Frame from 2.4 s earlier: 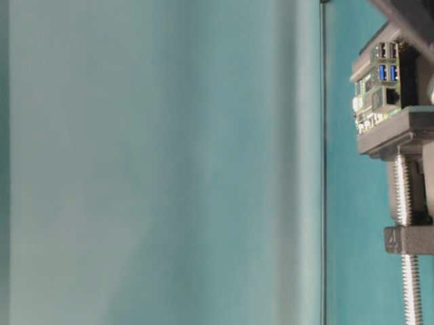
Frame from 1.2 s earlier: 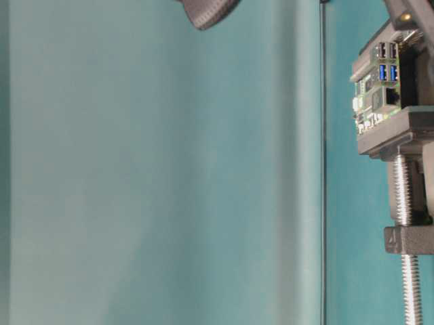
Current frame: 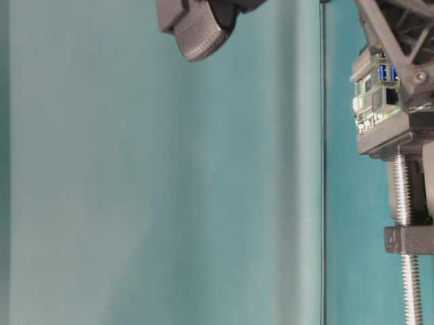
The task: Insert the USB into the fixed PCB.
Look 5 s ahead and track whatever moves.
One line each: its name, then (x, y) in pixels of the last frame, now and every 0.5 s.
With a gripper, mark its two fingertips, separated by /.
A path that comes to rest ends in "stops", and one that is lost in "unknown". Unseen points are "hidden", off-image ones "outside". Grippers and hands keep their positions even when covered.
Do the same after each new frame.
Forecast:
right gripper: (400, 47)/(400, 34) (395, 49)/(395, 35) (393, 49)/(393, 35) (396, 49)/(396, 36) (399, 50)/(399, 36) (399, 50)/(399, 37) (398, 51)/(398, 37) (395, 50)/(395, 37) (390, 51)/(390, 37) stops

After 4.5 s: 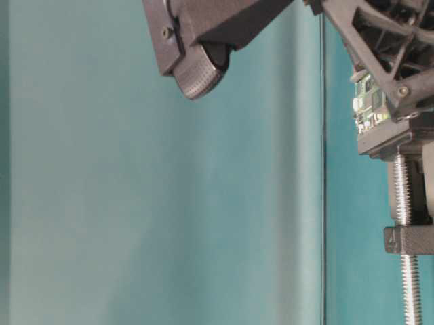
right gripper: (391, 49)/(391, 36) (390, 50)/(390, 37) (389, 51)/(389, 37) (388, 51)/(388, 37) (388, 50)/(388, 36) (387, 49)/(387, 36) (387, 50)/(387, 36) (387, 51)/(387, 37) (384, 58)/(384, 33) (369, 62)/(369, 23) outside

